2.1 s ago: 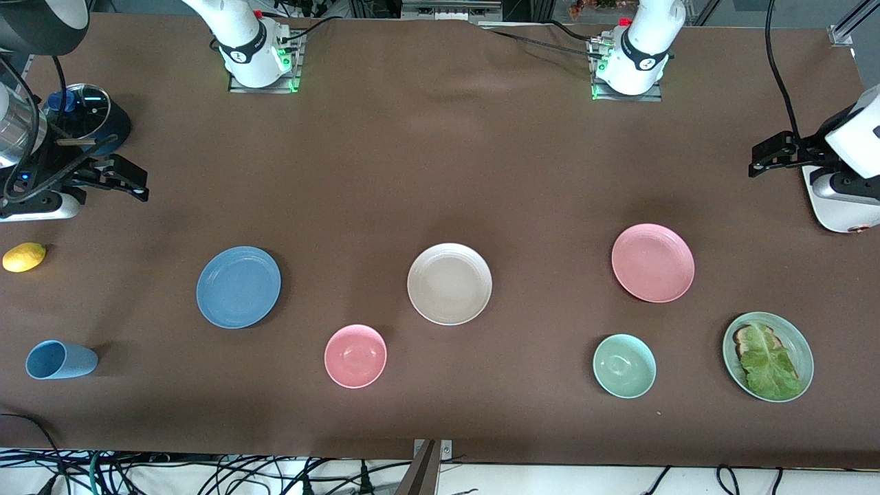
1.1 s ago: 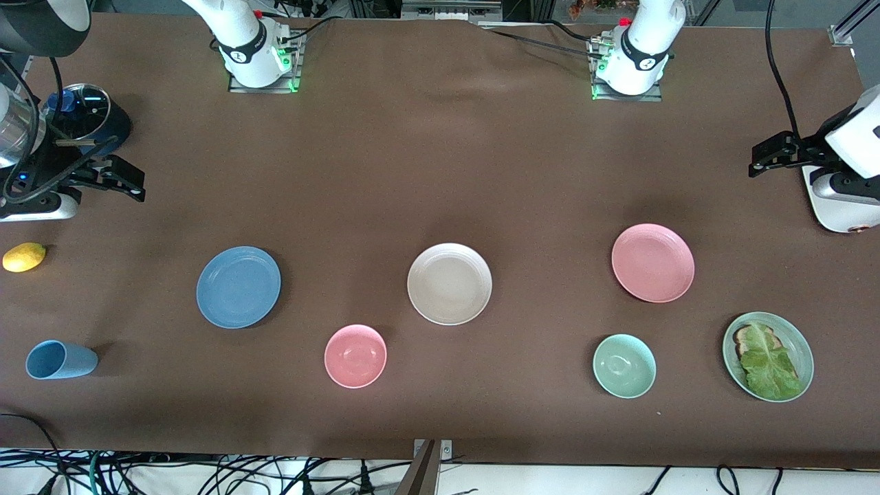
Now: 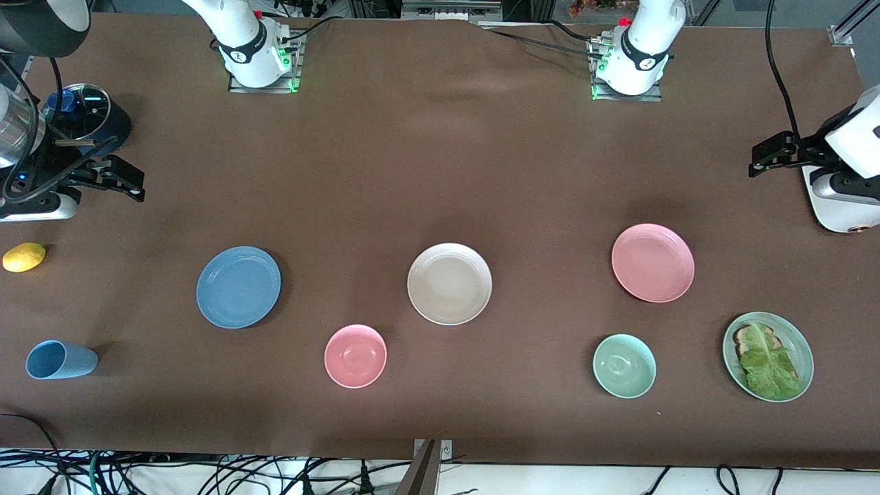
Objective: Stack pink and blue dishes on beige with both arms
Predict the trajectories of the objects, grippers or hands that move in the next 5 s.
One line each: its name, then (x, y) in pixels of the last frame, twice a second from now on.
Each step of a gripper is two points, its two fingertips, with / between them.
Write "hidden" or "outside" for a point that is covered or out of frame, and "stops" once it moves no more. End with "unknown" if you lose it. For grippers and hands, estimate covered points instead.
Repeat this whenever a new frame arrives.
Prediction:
pink plate: (653, 263) (653, 263) (653, 263) (653, 263) (653, 263) (653, 263) (653, 263) (651, 263) (648, 263) (637, 260) (608, 253)
robot's left gripper: (752, 171)/(809, 178) (752, 171)/(809, 178) (751, 171)/(808, 179) (741, 187)/(789, 193) (703, 227)/(745, 231) (684, 245)/(721, 248) (674, 256)/(708, 258) (671, 257)/(700, 259) (683, 259)/(688, 259) (679, 260)/(682, 260) (653, 248)/(655, 248)

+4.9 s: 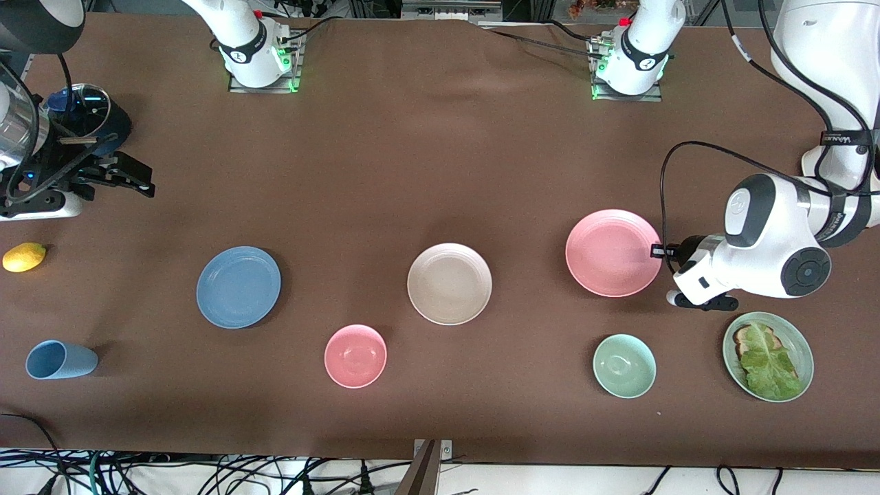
pink plate: (613, 253) (557, 255) (496, 262) (466, 271) (456, 276) (451, 282) stops
robot's left gripper: (656, 249)/(658, 249) (599, 243)/(601, 243) (532, 251)/(535, 250) (499, 260)/(502, 259) (493, 264)/(495, 264) (491, 269)/(504, 268) (494, 281)/(530, 275) (537, 278)/(574, 271) (589, 275)/(628, 267) (650, 263)/(690, 259) (701, 241)/(748, 239)

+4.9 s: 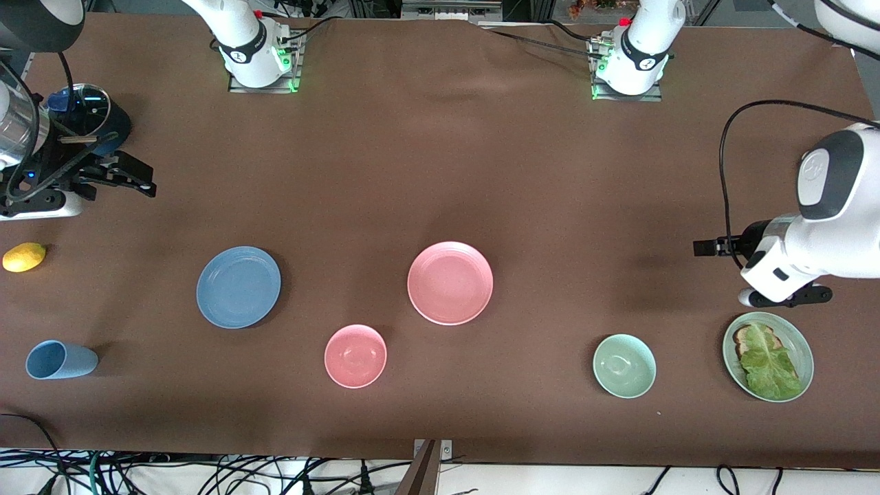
robot's left gripper: (698, 245)/(744, 242) (723, 217)/(773, 219) (727, 193)/(783, 198) (742, 172)/(799, 175) stops
robot's right gripper: (96, 195)/(151, 192) (96, 195)/(151, 192) (95, 195)/(150, 192) (95, 195)/(150, 192) (95, 195)/(150, 192) (95, 195)/(150, 192) (93, 198)/(148, 196) (91, 200)/(146, 197) (93, 210)/(146, 209) (138, 251)/(185, 249) (147, 255)/(191, 254)

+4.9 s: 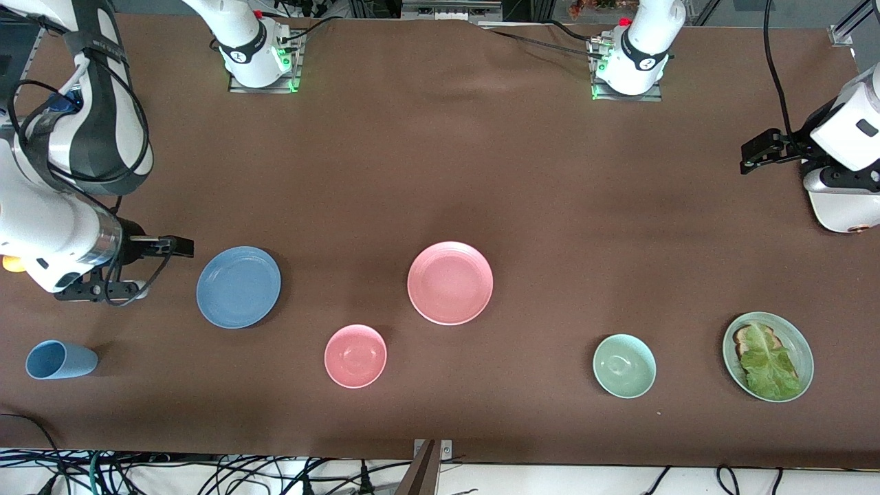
robot's right gripper: (144, 253)/(189, 253) (160, 256)/(205, 253) (159, 256)/(204, 253) (159, 255)/(204, 253) (157, 255)/(202, 253) (152, 260)/(196, 260) (170, 280)/(210, 281) (180, 285)/(217, 286) (184, 285)/(220, 285) (196, 285)/(214, 285) (204, 285)/(207, 285)

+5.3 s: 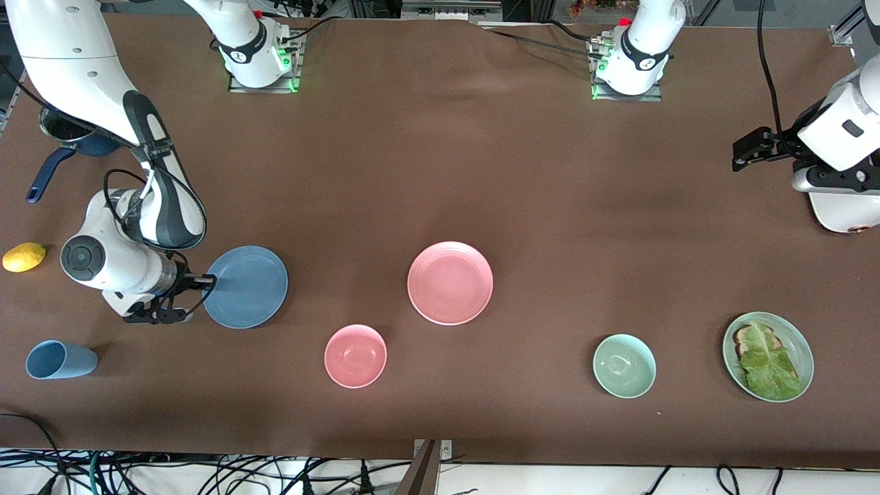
blue plate: (245, 287) (258, 287) (271, 287) (314, 282) (401, 271) (436, 272) (443, 274) (450, 274) (450, 279) stops
robot's right gripper: (203, 286)/(206, 286) (197, 289)/(199, 289) (203, 290)/(205, 290) (265, 279)/(267, 279) (362, 257)/(364, 257) (396, 255)/(397, 256) (404, 260)/(405, 260) (410, 257)/(411, 258) (404, 256)/(416, 259) (374, 263)/(401, 270) (270, 264)/(314, 271)

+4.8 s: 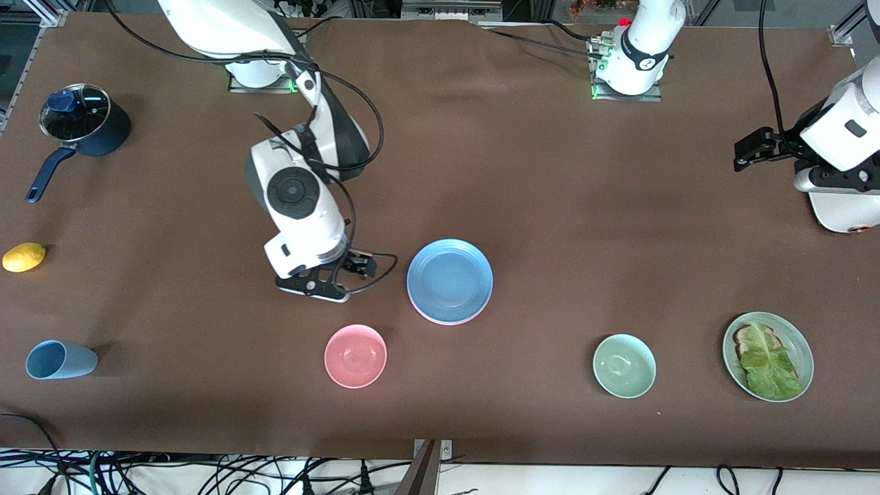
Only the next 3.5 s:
robot's right gripper: (321, 266)/(361, 275) (203, 240)/(251, 244) (154, 225)/(203, 230) (112, 192)/(164, 195) (112, 191)/(165, 193) (97, 191)/(150, 194) stops

